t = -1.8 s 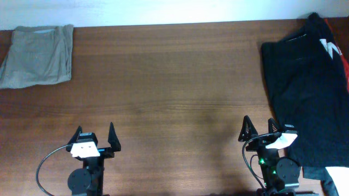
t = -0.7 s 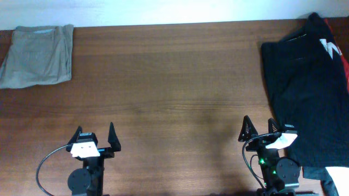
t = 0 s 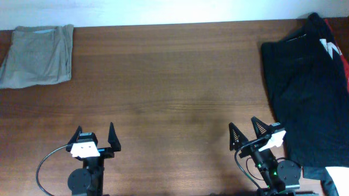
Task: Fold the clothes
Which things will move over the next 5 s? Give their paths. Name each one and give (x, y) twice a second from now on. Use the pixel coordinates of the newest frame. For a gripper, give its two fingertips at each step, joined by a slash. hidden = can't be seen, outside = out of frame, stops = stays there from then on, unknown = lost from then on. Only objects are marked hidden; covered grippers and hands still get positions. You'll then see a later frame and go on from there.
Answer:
black shorts: (311, 100) (311, 100) (311, 100) (311, 100) (311, 100) (308, 98) (253, 88) (181, 96) (166, 98) stops
robot's right gripper: (231, 124)/(252, 118) (253, 89)/(282, 87) (256, 35)/(285, 31) (254, 55)/(277, 50) (266, 55)/(271, 55) (272, 41)/(272, 41) (211, 33)/(211, 32) (109, 82)/(127, 72) (208, 56)/(232, 63) (241, 77)/(263, 87) (231, 86)/(253, 94)

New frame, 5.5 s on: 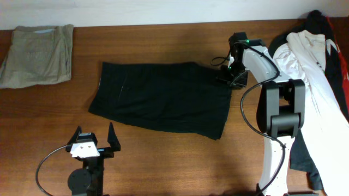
black shorts: (166, 98) (169, 93) (172, 88) (174, 85) (174, 85) (174, 85) (174, 85) (174, 85) (176, 85) (174, 86) (157, 89)
robot's left gripper: (81, 127)/(110, 123) (81, 127)/(110, 123) (81, 127)/(110, 123) (80, 127)/(109, 123) (83, 119)/(115, 120) (101, 72)/(126, 75) (92, 75)/(117, 74) (100, 92)/(122, 89) (109, 96)/(127, 92) (117, 96)/(117, 96) (91, 102)/(91, 102)
robot's right gripper: (221, 86)/(229, 88) (221, 62)/(234, 65) (233, 35)/(257, 43) (272, 42)/(296, 54) stops

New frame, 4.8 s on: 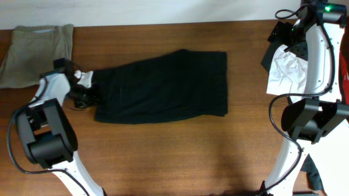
black shorts: (164, 89) (145, 89) (142, 88) (143, 87) (145, 87) (147, 86) stops
robot's left gripper: (104, 102)/(104, 102) (83, 90)/(83, 90) (71, 71)/(71, 71) (124, 68)/(124, 68) (153, 72)/(153, 72) (161, 74)/(164, 75) (155, 71)/(167, 73) (106, 71)/(127, 66) (96, 86)/(120, 80) (111, 94)/(131, 88) (123, 90)/(131, 87)

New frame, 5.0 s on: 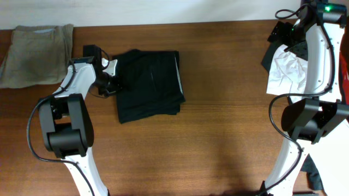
black shorts: (148, 85) (121, 69) (89, 54) (57, 42) (51, 42) (49, 50) (50, 54) stops
robot's left gripper: (122, 91)/(132, 88) (112, 73)/(112, 73) (69, 47)/(69, 47) (39, 33)/(39, 33) (31, 32)/(31, 32) (9, 48)/(28, 46) (28, 53)/(54, 47) (72, 27)/(95, 23) (83, 27)/(106, 24) stops
robot's right gripper: (272, 42)/(297, 55) (272, 42)/(297, 55) (272, 42)/(297, 55) (272, 42)/(297, 55) (272, 42)/(297, 55) (272, 42)/(297, 55) (272, 42)/(297, 55) (266, 44)/(290, 57) (253, 45)/(283, 56) (226, 56)/(258, 57) (255, 80)/(292, 81)

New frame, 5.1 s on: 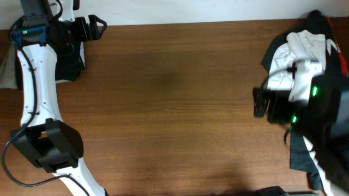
robot's left gripper: (84, 27)/(106, 24) (84, 27)/(106, 24) (84, 27)/(106, 24) (84, 27)/(106, 24) (84, 27)/(106, 24) (84, 27)/(106, 24) (101, 22)/(126, 23) (103, 72)/(133, 77) (92, 106)/(123, 108) (78, 124)/(107, 118) (79, 129)/(106, 122)
robot's right gripper: (254, 90)/(289, 91) (246, 120)/(273, 121) (244, 118)/(269, 118) (245, 117)/(270, 118) stops

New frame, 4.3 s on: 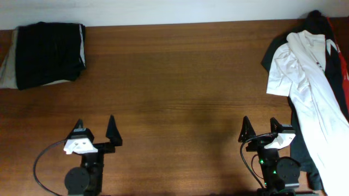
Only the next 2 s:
robot's left gripper: (82, 119)/(111, 116) (78, 128)/(106, 121) stops

